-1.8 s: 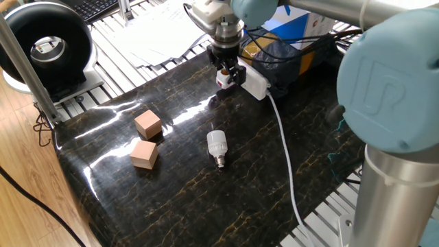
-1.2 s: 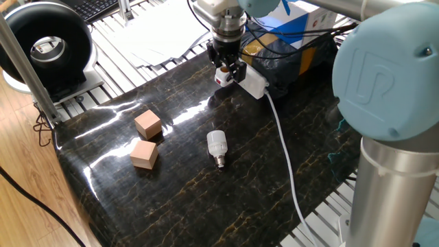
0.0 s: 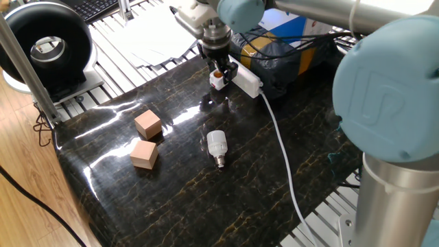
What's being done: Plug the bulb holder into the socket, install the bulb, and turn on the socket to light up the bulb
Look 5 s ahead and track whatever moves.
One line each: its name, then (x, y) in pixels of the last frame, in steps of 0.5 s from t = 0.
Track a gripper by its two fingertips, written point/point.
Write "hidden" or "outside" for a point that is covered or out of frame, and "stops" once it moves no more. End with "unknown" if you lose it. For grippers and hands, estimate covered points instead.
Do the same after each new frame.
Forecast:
gripper: (226, 82)/(212, 71) (227, 80)/(212, 69) (228, 77)/(212, 67) (220, 79)/(208, 71) (207, 82)/(206, 81) (205, 81)/(204, 80) (207, 78)/(207, 78) stops

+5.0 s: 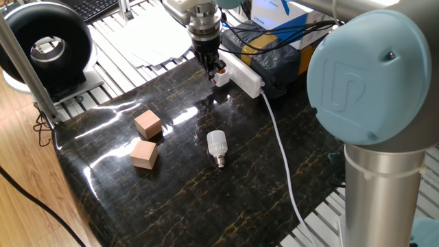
gripper: (210, 78)/(210, 78) (211, 78)/(211, 78) (211, 77)/(211, 77) (211, 78)/(211, 78) (210, 79)/(209, 78) (212, 81)/(206, 76) (211, 93)/(198, 84) (208, 99)/(192, 91) (217, 105)/(200, 99) (224, 114)/(207, 111) (219, 124)/(202, 120)

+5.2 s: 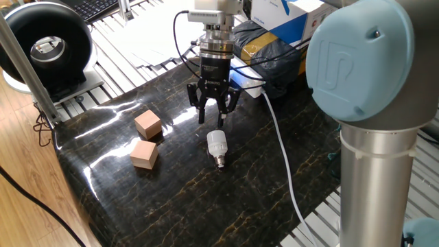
white light bulb: (217, 147) (217, 147) (217, 147) (217, 147) (217, 147) (217, 147) (217, 147) (217, 147) (217, 148) (218, 147) (224, 129)
gripper: (220, 126)/(202, 122) (227, 127)/(202, 123) (228, 130)/(204, 125) (225, 134)/(201, 129) (229, 137)/(205, 133) (231, 139)/(208, 135) (230, 141)/(207, 137) (228, 142)/(206, 138) (227, 141)/(209, 138) (227, 140)/(212, 137) (231, 127)/(219, 125)

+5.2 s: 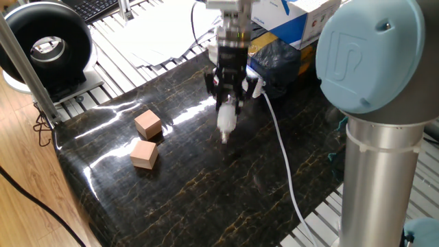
white light bulb: (226, 121) (228, 93) (226, 75) (223, 62) (222, 57) (222, 55) (218, 49) (214, 42) (215, 40) (215, 42) (215, 44)
gripper: (234, 114)/(222, 112) (235, 84)/(225, 82) (232, 66)/(223, 63) (228, 56)/(221, 52) (228, 53)/(220, 48) (230, 49)/(224, 44) (222, 38)/(217, 33) (215, 35)/(210, 29) (218, 32)/(213, 27) (216, 35)/(208, 31) (220, 38)/(213, 34)

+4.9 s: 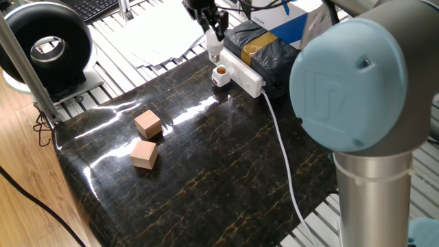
white light bulb: (215, 45) (218, 43) (213, 47) (214, 48) (217, 52) stops
gripper: (217, 38)/(210, 35) (221, 38)/(215, 32) (215, 41)/(210, 35) (217, 44)/(211, 37) (220, 47)/(215, 40) (220, 49)/(215, 41) (217, 51)/(211, 44) (219, 50)/(213, 43) (221, 51)/(216, 44) stops

